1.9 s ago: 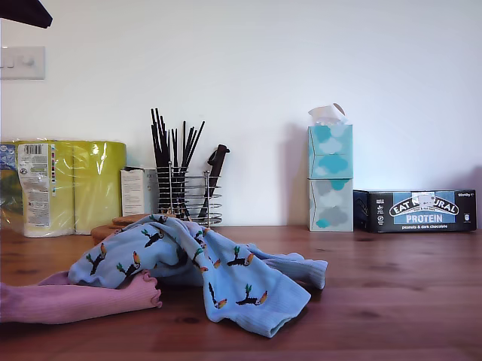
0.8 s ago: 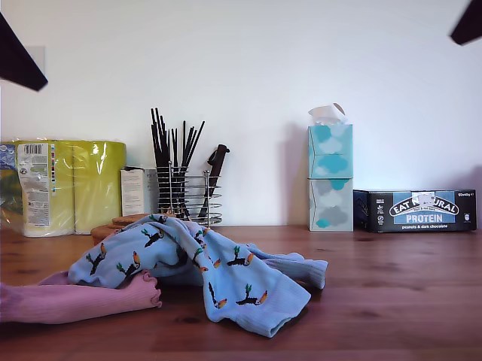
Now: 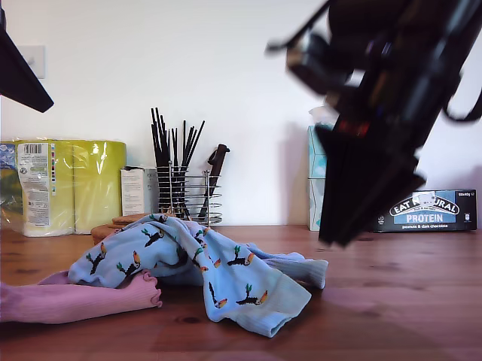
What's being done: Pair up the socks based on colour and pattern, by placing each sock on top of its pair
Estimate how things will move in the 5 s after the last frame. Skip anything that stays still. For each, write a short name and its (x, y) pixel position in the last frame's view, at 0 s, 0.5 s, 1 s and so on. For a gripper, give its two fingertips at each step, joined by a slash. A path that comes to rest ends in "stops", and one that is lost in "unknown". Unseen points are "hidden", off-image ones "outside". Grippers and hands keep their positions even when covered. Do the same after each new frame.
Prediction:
blue toucan-patterned sock: (233, 275) (233, 275) (233, 275) (242, 280) (266, 225) (352, 224) (367, 281) (365, 295) (365, 295) (365, 297) (396, 331)
blue toucan-patterned sock: (136, 255) (136, 255) (136, 255) (137, 257) (138, 258) (139, 262) stops
left gripper: (47, 108)/(49, 106) (47, 108)/(49, 106) (47, 108)/(49, 106) (47, 108)/(49, 106) (47, 108)/(49, 106) (51, 106)/(53, 104) (53, 105)/(55, 102) (55, 103)/(56, 100) (55, 102)/(56, 100) (67, 94)/(69, 92) (51, 93)/(53, 91)
right gripper: (325, 240)/(341, 244) (266, 235)/(291, 240) (267, 278)/(291, 277) (291, 313)/(296, 308) (315, 215)/(320, 212) (447, 188)/(451, 187) (480, 203)/(480, 202) (352, 188)/(357, 187) (255, 230)/(261, 232) (268, 296)/(278, 293) (293, 355)/(306, 355)

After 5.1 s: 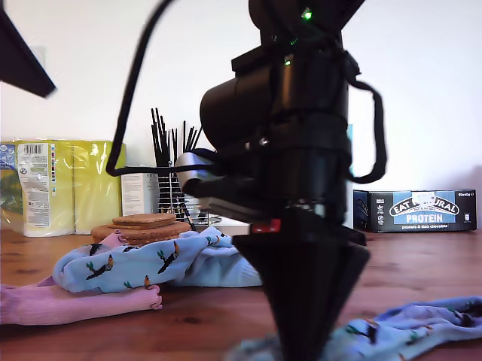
blue toucan-patterned sock: (399, 335) (399, 337) (399, 337) (398, 336) (382, 326) (367, 317) (358, 313) stops
blue toucan-patterned sock: (142, 262) (142, 262) (142, 262) (142, 262) (142, 262) (142, 262) (142, 262) (142, 262) (142, 262) (142, 262) (147, 253)
left gripper: (49, 93)/(51, 91) outside outside outside outside outside outside outside outside outside (108, 239)/(111, 235)
right gripper: (296, 359)/(309, 359) (351, 193)/(360, 193) (480, 256)/(480, 256) (478, 296)/(479, 293) (440, 282)/(444, 280) (402, 268)/(409, 266) (345, 240)/(349, 239) (318, 192)/(322, 191) (303, 159)/(305, 157) (287, 138)/(286, 134) (269, 119)/(267, 114)

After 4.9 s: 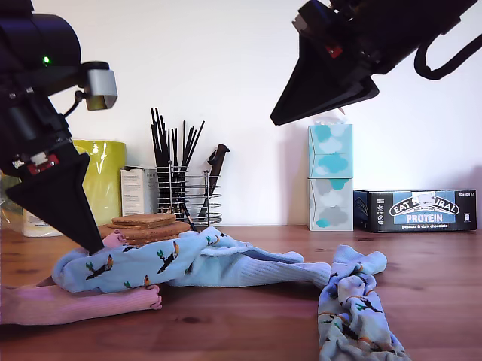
blue toucan-patterned sock: (142, 262) (158, 231) (193, 187) (228, 156) (243, 153) (261, 159) (311, 146) (359, 163) (354, 199) (325, 209) (325, 257)
left gripper: (96, 252)/(99, 247) (135, 210)/(138, 206) (170, 141)/(175, 135) (208, 85)/(218, 80) (235, 72)/(248, 72) (185, 41)/(194, 32) (137, 53)/(141, 46) (106, 25)/(110, 20) (94, 52)/(98, 47) stops
right gripper: (276, 123)/(273, 117) (254, 112)/(251, 107) (239, 93)/(235, 87) (233, 89)/(229, 81) (244, 95)/(241, 88) (278, 99)/(277, 94) (324, 59)/(323, 55) (359, 71)/(356, 67) (346, 129)/(343, 126) (330, 150)/(325, 146) (327, 133)/(321, 130)

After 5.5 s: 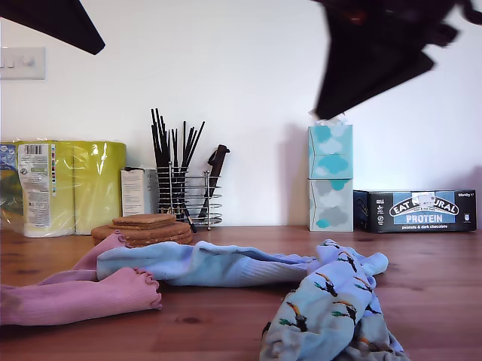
plain light blue sock: (211, 267) (211, 267) (211, 267) (212, 266) (213, 264) (213, 263) (213, 263) (213, 263) (216, 260) (202, 261) (191, 285)
plain light blue sock: (215, 258) (215, 258) (215, 258) (215, 258) (215, 258) (215, 258) (215, 258) (215, 258) (222, 260) (224, 265) (224, 269)
pink frilled sock: (75, 301) (75, 301) (75, 301) (62, 294) (40, 283) (46, 281) (54, 281) stops
pink frilled sock: (83, 269) (83, 269) (83, 269) (77, 265) (68, 260) stops
left gripper: (99, 51)/(102, 47) (81, 59)/(84, 56) (86, 202)/(90, 197) (67, 269)/(70, 265) (31, 287)/(34, 283) (73, 244)/(76, 240) (132, 214)/(135, 210) (132, 248)/(135, 236) (143, 246)/(146, 240) (159, 234)/(156, 231) (183, 223)/(159, 230)
right gripper: (324, 117)/(317, 114) (432, 29)/(428, 23) (436, 23)/(432, 16) (438, 21)/(434, 13) (438, 21)/(434, 13) (438, 21)/(434, 13) (433, 20)/(428, 11) outside outside outside outside

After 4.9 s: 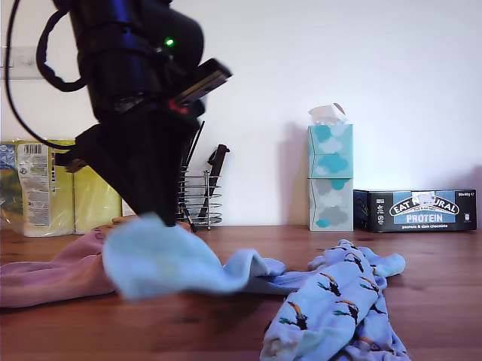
plain light blue sock: (188, 263) (193, 306) (193, 306) (193, 306) (193, 306) (193, 306) (195, 287) (198, 264) (199, 260) (198, 264) (196, 268)
plain light blue sock: (224, 269) (224, 269) (224, 269) (224, 269) (224, 269) (224, 269) (204, 222) (179, 163) (189, 149) (183, 170) (170, 200)
left gripper: (170, 225)/(162, 223) (193, 208)/(170, 214) (178, 198)/(172, 195) (157, 193)/(159, 187) (140, 248)/(157, 227) (162, 251)/(173, 236) (158, 192)/(163, 183) (150, 119)/(153, 113) (152, 106)/(154, 101) (136, 130)/(139, 126) (109, 160)/(113, 156)

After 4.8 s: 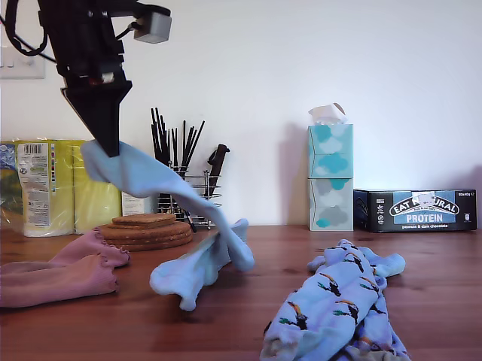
plain light blue sock: (196, 268) (196, 268) (196, 268) (196, 267) (199, 263) (199, 264) (201, 261) (200, 240) (217, 220) (214, 236) (241, 257)
plain light blue sock: (167, 192) (173, 214) (212, 197) (215, 239) (218, 293) (217, 293) (217, 293) (217, 293) (217, 293) (219, 296) (238, 301)
left gripper: (112, 156)/(116, 153) (104, 165)/(108, 161) (166, 150)/(160, 149) (190, 198)/(179, 198) (220, 210)/(186, 219) (216, 216)/(183, 217) (202, 269)/(167, 270) (178, 250)/(172, 246) (184, 217)/(178, 213) (191, 242)/(183, 237) (247, 259)/(208, 251)

